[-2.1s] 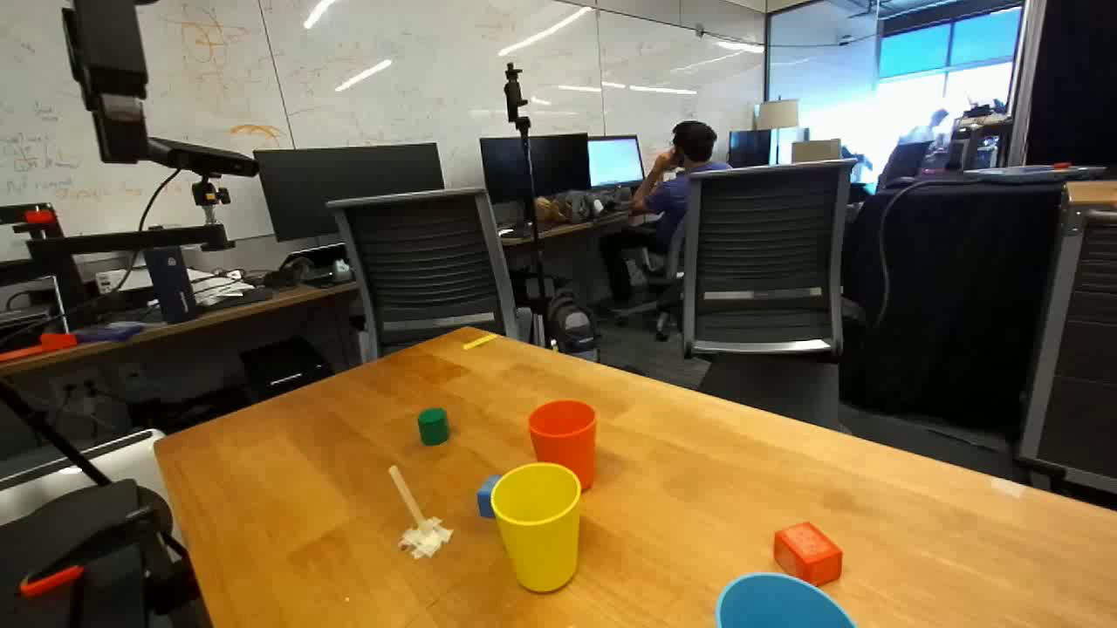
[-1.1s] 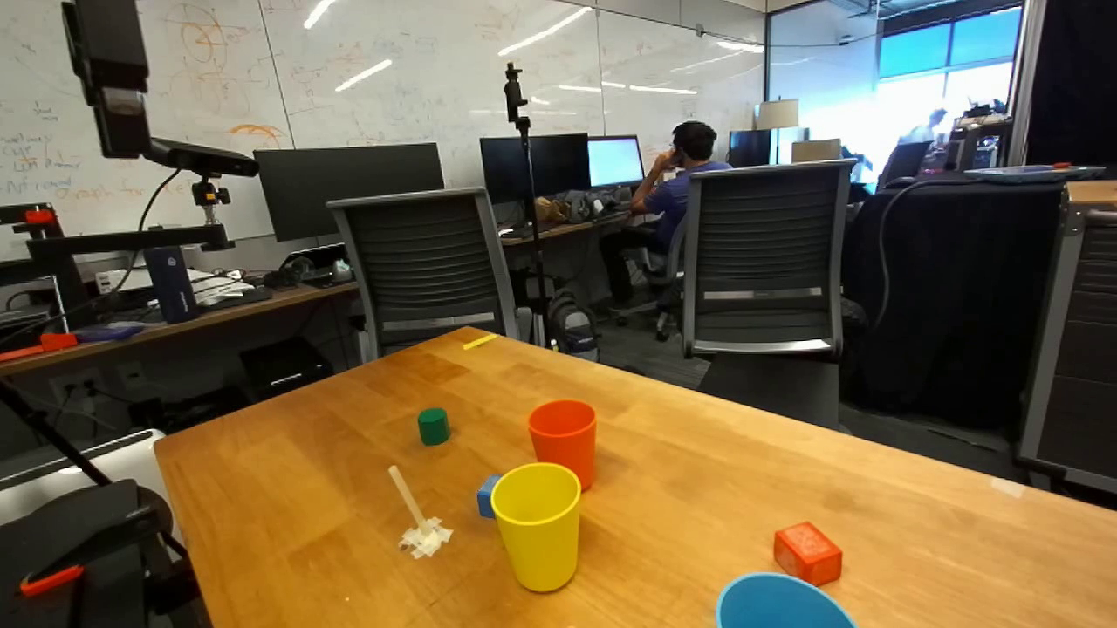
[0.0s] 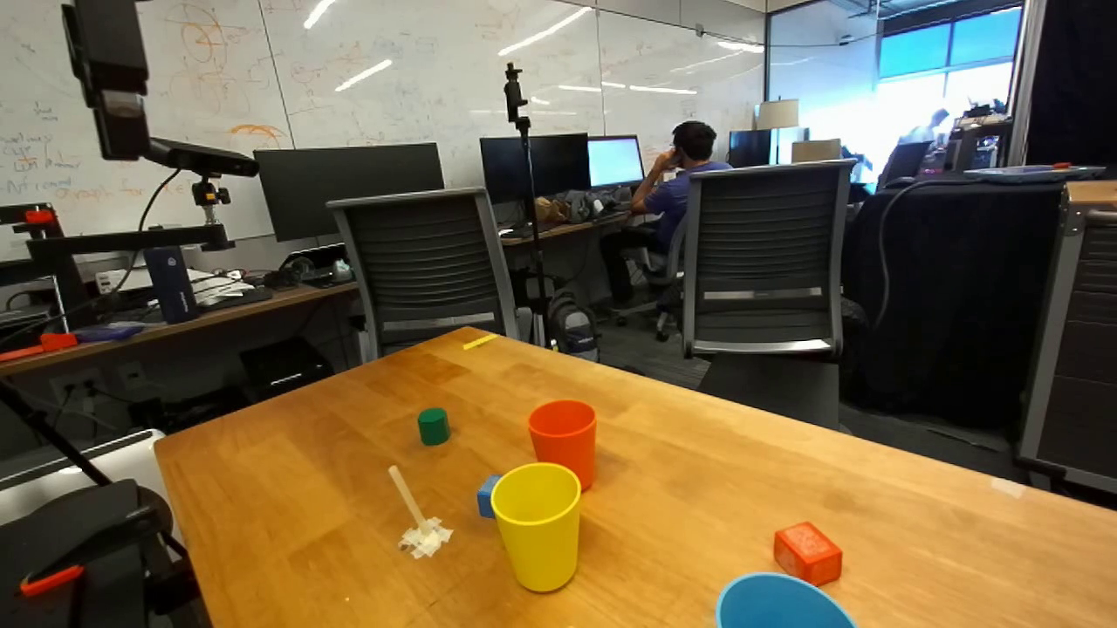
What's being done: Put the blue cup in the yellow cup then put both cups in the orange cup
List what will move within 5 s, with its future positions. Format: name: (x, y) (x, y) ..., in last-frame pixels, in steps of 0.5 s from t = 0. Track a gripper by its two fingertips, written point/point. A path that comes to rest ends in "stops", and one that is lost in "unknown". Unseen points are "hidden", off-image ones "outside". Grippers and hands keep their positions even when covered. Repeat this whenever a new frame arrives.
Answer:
blue cup: (782, 621) (782, 621) (782, 621) (782, 621) (782, 621) (782, 621) (782, 621) (782, 621) (782, 621) (774, 622) (739, 621)
gripper: (133, 154)/(124, 160) (159, 175)/(159, 178) (246, 237)/(260, 218) (403, 314)/(399, 272) (532, 372)/(513, 312) (676, 376)/(638, 302) (778, 481)/(726, 376) (794, 580)/(741, 463) (755, 622)/(711, 507) outside/(709, 545) (711, 615)/(702, 591)

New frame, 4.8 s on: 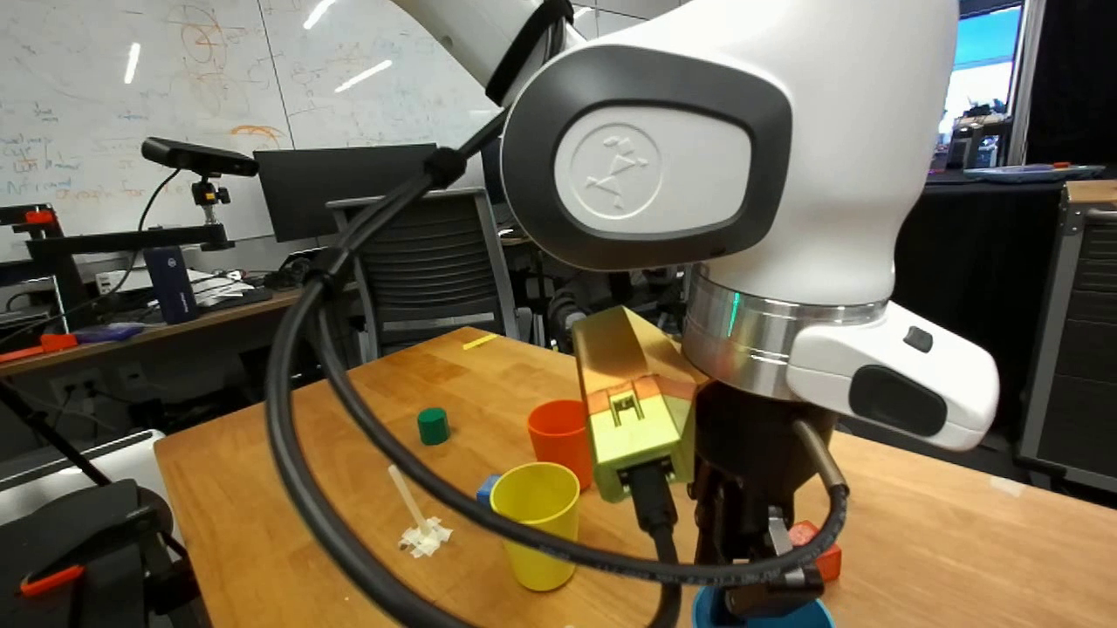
blue cup: (763, 623) (704, 619) (607, 565) (585, 469) (548, 415) (513, 412) (507, 428) (526, 432) (537, 458) (547, 482) (555, 499)
gripper: outside/(709, 574) (686, 597)/(682, 587) (589, 520)/(587, 514) (565, 433)/(562, 429) (534, 362)/(532, 359) (488, 378)/(486, 374) (493, 398)/(491, 395) (507, 399)/(505, 396) (515, 417)/(513, 414) (534, 461)/(531, 456) (544, 497)/(524, 463)

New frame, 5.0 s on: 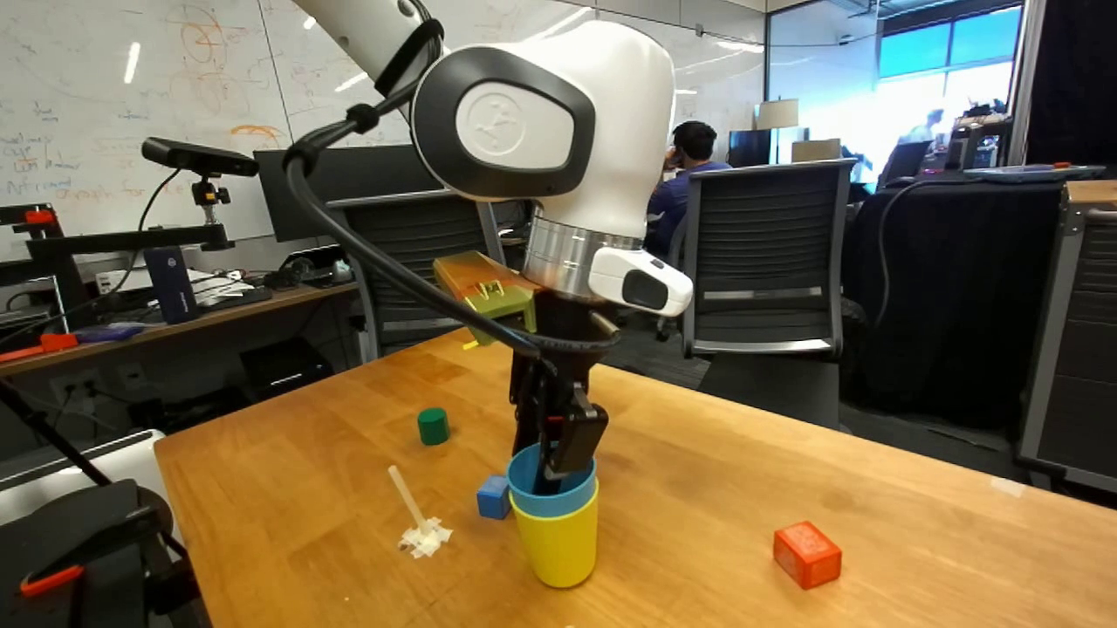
gripper: (544, 497)/(524, 463) (549, 462)/(512, 410) (525, 409)/(488, 363) (511, 382)/(474, 338) (517, 375)/(483, 329) (538, 386)/(506, 338) (537, 394)/(506, 344) (531, 420)/(500, 368) (524, 460)/(495, 402) (528, 480)/(499, 420) (545, 462)/(512, 406)

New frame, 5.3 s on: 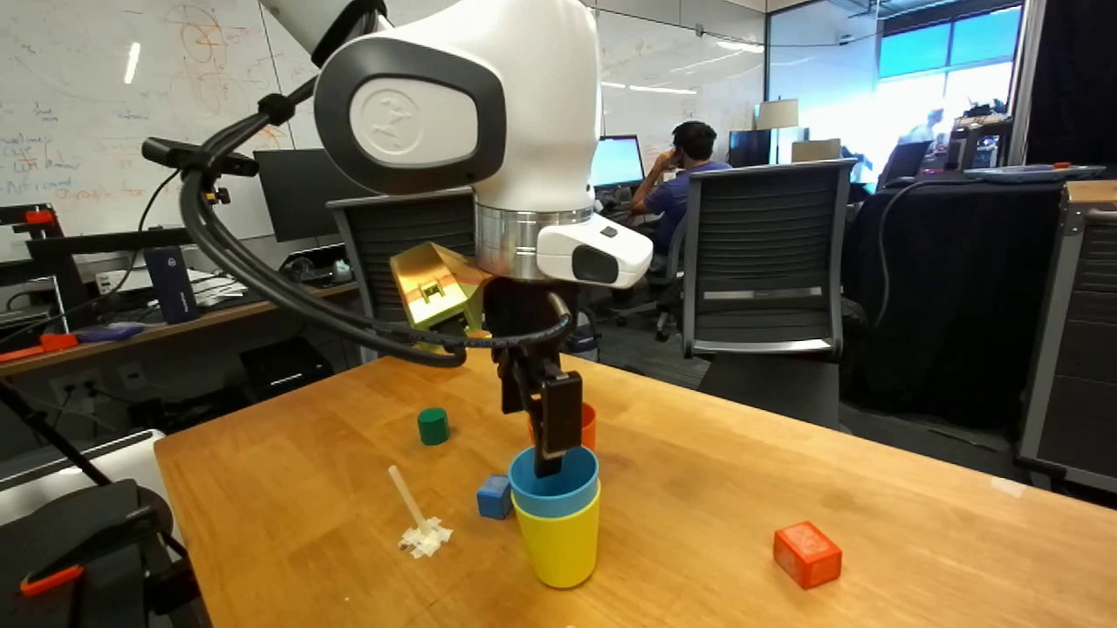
blue cup: (555, 499) (555, 499) (556, 500) (549, 506) (546, 509) (541, 505) (534, 457) (534, 397) (535, 335) (541, 334) (548, 356)
yellow cup: (558, 523) (558, 523) (558, 523) (551, 529) (548, 532) (538, 528) (532, 484) (534, 422) (538, 357) (545, 355) (551, 377)
gripper: (546, 473)/(513, 415) (549, 500)/(516, 440) (546, 516)/(521, 471) (532, 505)/(527, 496) (533, 502)/(529, 495) (524, 494)/(520, 488) (517, 444)/(514, 438) (528, 373)/(526, 369) (524, 320)/(522, 318) (540, 311)/(538, 309) (541, 348)/(538, 346)

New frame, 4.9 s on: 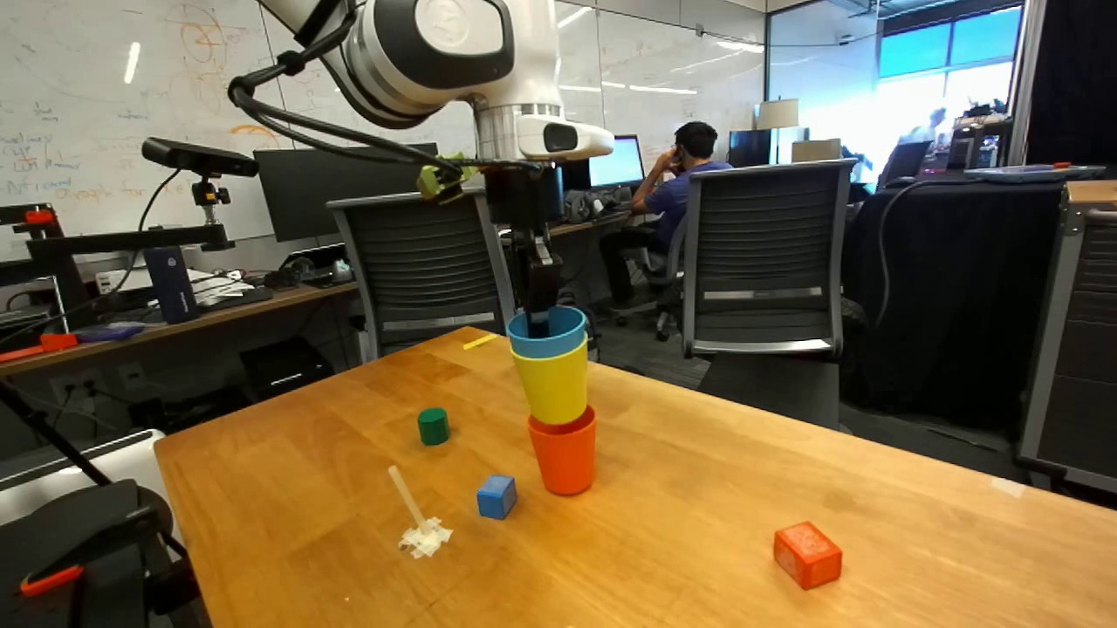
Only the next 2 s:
blue cup: (548, 352) (550, 379) (556, 389) (564, 398) (571, 406)
yellow cup: (552, 373) (550, 398) (556, 407) (562, 416) (569, 424)
gripper: (541, 343)/(538, 341) (543, 355)/(540, 353) (541, 348)/(538, 346) (544, 350)/(536, 343) (545, 346)/(516, 332)

